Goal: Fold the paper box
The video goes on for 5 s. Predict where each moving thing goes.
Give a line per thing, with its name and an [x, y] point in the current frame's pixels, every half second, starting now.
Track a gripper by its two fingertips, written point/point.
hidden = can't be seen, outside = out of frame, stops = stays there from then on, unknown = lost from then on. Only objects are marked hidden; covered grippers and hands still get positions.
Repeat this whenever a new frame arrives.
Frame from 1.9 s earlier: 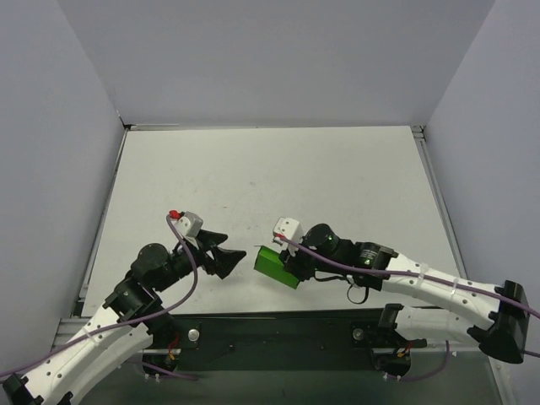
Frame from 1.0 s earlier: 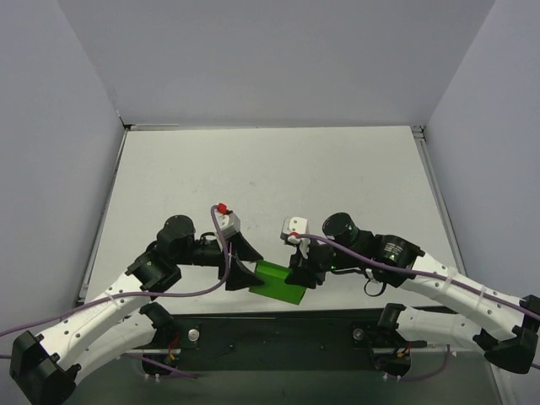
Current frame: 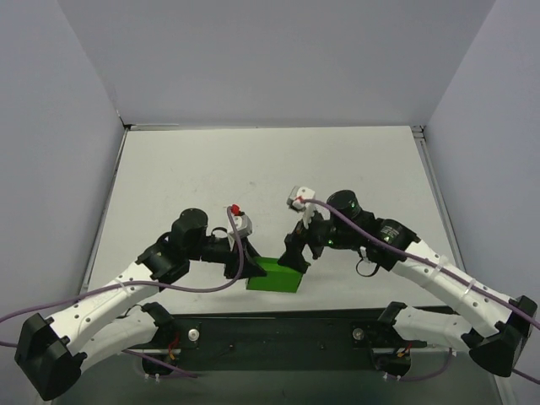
green paper box: [275, 275] [254, 247] [256, 255] [259, 264] [260, 265] [261, 265] stops
robot's left gripper: [266, 264]/[267, 272] [243, 238]/[248, 244] [248, 246]/[253, 252] [254, 255]/[257, 262] [255, 256]/[258, 263] [255, 256]/[258, 263] [258, 263]/[261, 270] stops
robot's right gripper: [278, 261]/[293, 232] [287, 194]/[303, 193] [273, 236]/[282, 229] [278, 252]/[289, 243] [282, 258]/[289, 251] [286, 256]/[289, 252] [287, 259]/[289, 258] stops

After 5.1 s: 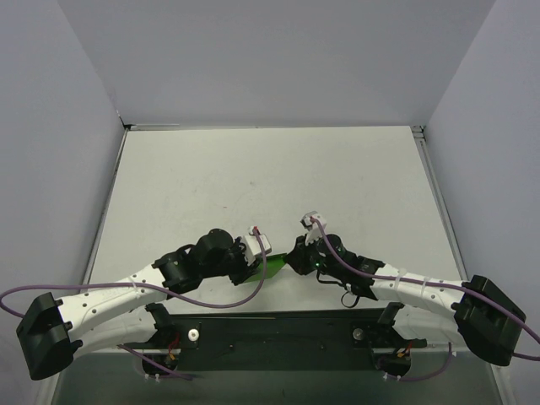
green paper box: [263, 268] [263, 269] [264, 270] [269, 272] stops
robot's right gripper: [283, 259]/[285, 258] [283, 261]/[285, 260] [284, 263]/[286, 261] [283, 275]/[295, 268] [294, 259]/[310, 255] [291, 252]/[305, 254] [296, 257]/[304, 260] [298, 260]/[306, 263] [299, 255]/[309, 260] [295, 258]/[304, 261] [292, 260]/[296, 262]

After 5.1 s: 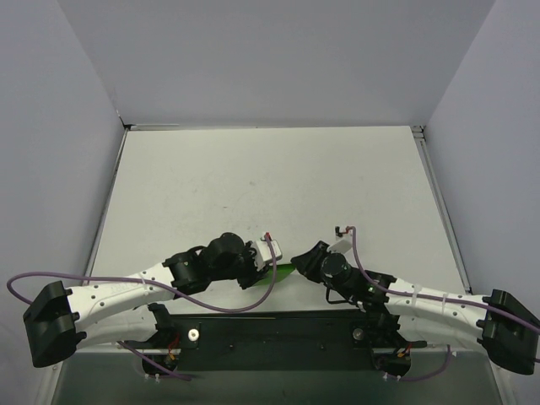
green paper box: [273, 274] [268, 273] [270, 278] [266, 286] [263, 288] [262, 286] [260, 286] [258, 287] [257, 288] [260, 291] [272, 284]
robot's left gripper: [265, 267]/[268, 275] [263, 265]/[266, 273] [263, 269]/[265, 277] [267, 276]/[268, 283] [264, 275]/[264, 281] [260, 274]/[262, 279] [259, 276]/[261, 279] [259, 273]/[262, 276] [258, 271]/[261, 273] [254, 250]/[262, 259] [235, 226]/[248, 233]
robot's right gripper: [292, 261]/[296, 262] [290, 262]/[294, 264] [298, 252]/[323, 250] [278, 298]/[297, 265] [266, 306]/[280, 269] [262, 306]/[276, 270] [260, 311]/[274, 275] [257, 309]/[273, 275] [257, 302]/[271, 276] [259, 305]/[275, 281] [275, 299]/[293, 278]

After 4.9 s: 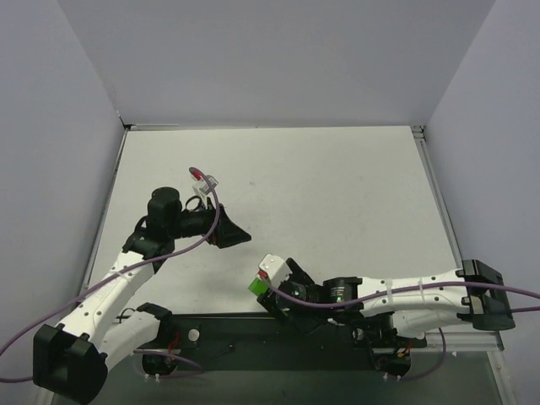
green paper box: [270, 289] [278, 274] [277, 264] [274, 261] [276, 261] [280, 270] [283, 276] [286, 279] [288, 282] [288, 285] [296, 269]
robot's left gripper: [239, 228]/[251, 236] [245, 232]/[253, 246] [258, 242]/[258, 263] [258, 226]/[258, 256] [271, 224]/[268, 252] [277, 246]/[270, 262] [280, 254]/[272, 267] [280, 272]/[278, 274] [291, 258]/[291, 261] [284, 258]/[284, 261] [275, 237]/[280, 248]
robot's right gripper: [271, 304]/[288, 281] [280, 278]/[294, 264] [281, 270]/[281, 264] [279, 259]/[277, 268] [280, 259]/[277, 269] [285, 267]/[281, 277] [290, 272]/[286, 282] [300, 246]/[292, 253] [299, 262]/[309, 255] [296, 283]/[306, 274] [294, 270]/[297, 268]

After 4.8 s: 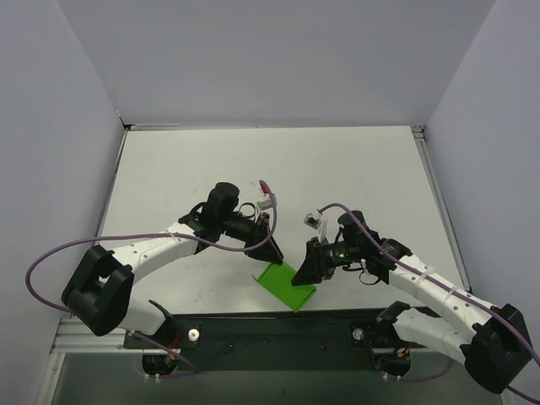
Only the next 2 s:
green paper box: [286, 286] [314, 239] [348, 212] stops
robot's left gripper: [283, 258]/[283, 261] [234, 189]/[249, 198] [227, 193]/[245, 201] [212, 190]/[234, 199] [192, 187]/[219, 192]
robot's right gripper: [293, 281]/[296, 278] [320, 239]/[325, 242] [354, 210]/[358, 216] [361, 204]/[381, 221] [371, 210]/[397, 221]

